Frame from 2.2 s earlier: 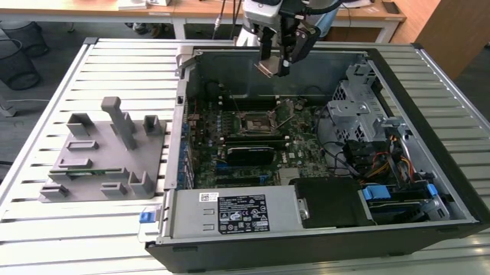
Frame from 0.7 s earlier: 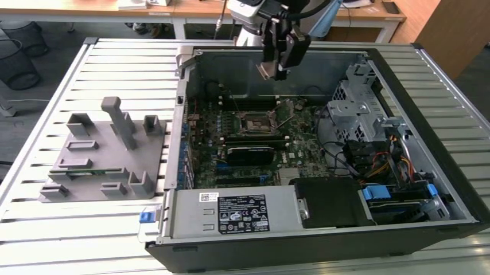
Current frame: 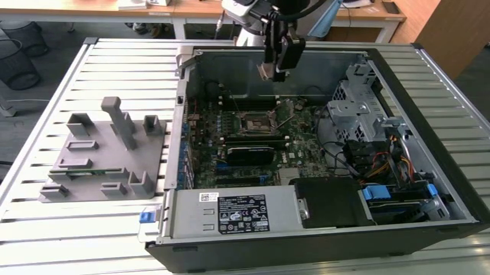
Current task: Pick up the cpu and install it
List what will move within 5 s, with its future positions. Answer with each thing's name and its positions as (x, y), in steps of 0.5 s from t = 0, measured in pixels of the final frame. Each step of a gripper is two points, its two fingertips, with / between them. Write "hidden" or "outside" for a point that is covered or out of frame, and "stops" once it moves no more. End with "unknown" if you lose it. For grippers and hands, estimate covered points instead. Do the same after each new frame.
square silver CPU chip: (269, 70) (268, 71) (268, 73) (267, 76) (267, 79) (266, 82) (265, 85) (264, 89) (264, 92) stops
gripper: (277, 85)/(270, 69) (275, 85)/(269, 70) (274, 87)/(268, 72) (273, 90)/(268, 75) (272, 93)/(267, 78) (271, 96)/(267, 81) (271, 99)/(266, 84) (269, 102)/(264, 88) (268, 105)/(264, 90) stops

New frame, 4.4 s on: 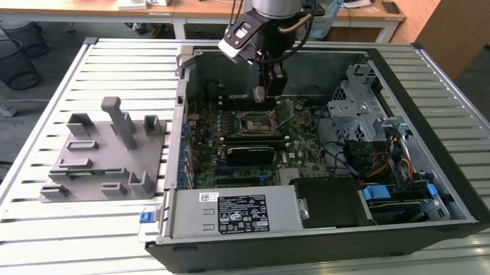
square silver CPU chip: (263, 93) (263, 94) (263, 94) (263, 95) (263, 97) (262, 99) (262, 100) (261, 102) (261, 105) (260, 107) (260, 109)
gripper: (268, 106)/(264, 91) (267, 107)/(263, 92) (267, 108)/(263, 93) (267, 109)/(263, 94) (266, 109)/(262, 95) (266, 111)/(262, 96) (265, 112)/(261, 98) (264, 115)/(261, 101) (264, 118)/(260, 103) (263, 120)/(260, 105) (262, 122)/(259, 108)

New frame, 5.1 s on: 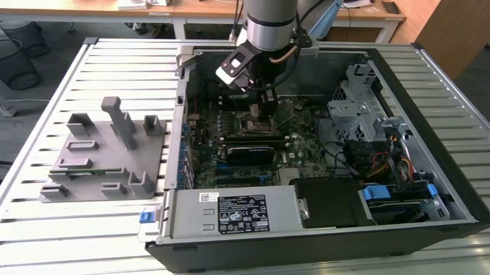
square silver CPU chip: (260, 110) (259, 112) (259, 114) (258, 115) (258, 117) (258, 118) stops
gripper: (262, 122)/(259, 108) (261, 124)/(258, 110) (260, 126)/(258, 112) (260, 128)/(257, 114) (259, 129)/(257, 114) (258, 129)/(256, 115) stops

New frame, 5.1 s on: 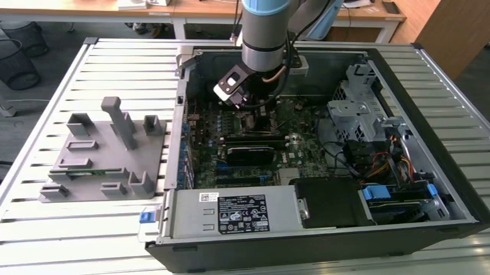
gripper: (257, 132)/(255, 119) (257, 133)/(255, 119) (257, 133)/(255, 119) (257, 133)/(255, 119) (257, 134)/(255, 118) (257, 133)/(255, 117) (258, 132)/(255, 116) (257, 127)/(256, 118) (257, 123)/(257, 120) stops

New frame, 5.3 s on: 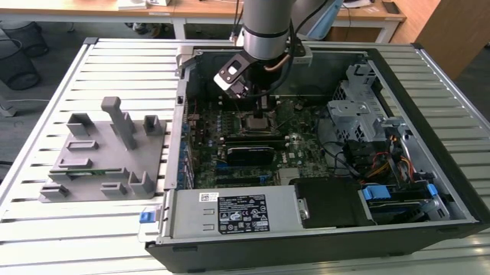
gripper: (257, 119)/(257, 119) (257, 118)/(257, 118) (257, 117)/(257, 117) (258, 116)/(258, 116) (258, 112)/(258, 112) (259, 107)/(259, 107) (259, 109)/(259, 109) (261, 111)/(261, 111) (269, 111)/(269, 111) (270, 106)/(270, 106) (275, 106)/(275, 106)

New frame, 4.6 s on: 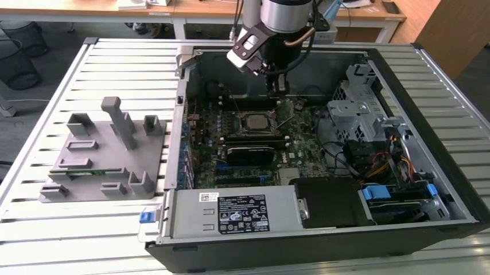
gripper: (270, 106)/(270, 106) (277, 106)/(276, 106) (280, 106)/(280, 106) (283, 106)/(283, 106) (284, 105)/(284, 105) (287, 106)/(287, 105) (291, 106)/(290, 106) (292, 106)/(292, 106) (293, 107)/(293, 107) (296, 107)/(296, 107) (298, 107)/(298, 107)

